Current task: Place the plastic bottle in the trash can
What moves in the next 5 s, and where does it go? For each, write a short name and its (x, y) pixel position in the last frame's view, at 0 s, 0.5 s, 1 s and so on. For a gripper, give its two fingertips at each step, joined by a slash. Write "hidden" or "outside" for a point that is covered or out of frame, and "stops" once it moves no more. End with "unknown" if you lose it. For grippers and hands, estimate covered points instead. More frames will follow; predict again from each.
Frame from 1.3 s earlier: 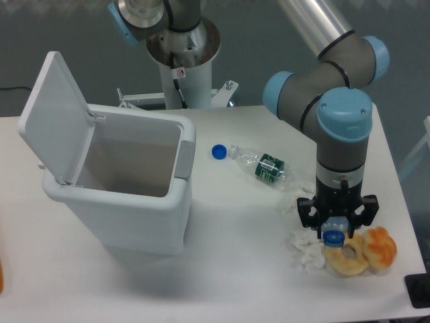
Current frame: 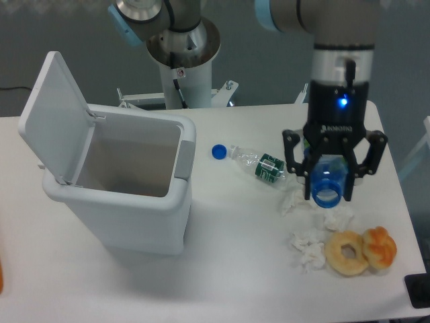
blue plastic bottle: (326, 172) (276, 145) (193, 145) (137, 148) (123, 158) (121, 169) (126, 174) (149, 174) (147, 182) (161, 181) (163, 180)
gripper: (330, 200)/(325, 200) (279, 178)/(273, 178) (182, 173)/(174, 171) (118, 179)/(109, 176) (109, 192)/(101, 190) (107, 205)/(97, 201) (125, 208)/(76, 190) (129, 204)/(71, 182) (193, 206)/(136, 196) (292, 188)/(242, 187) (319, 204)/(272, 200)

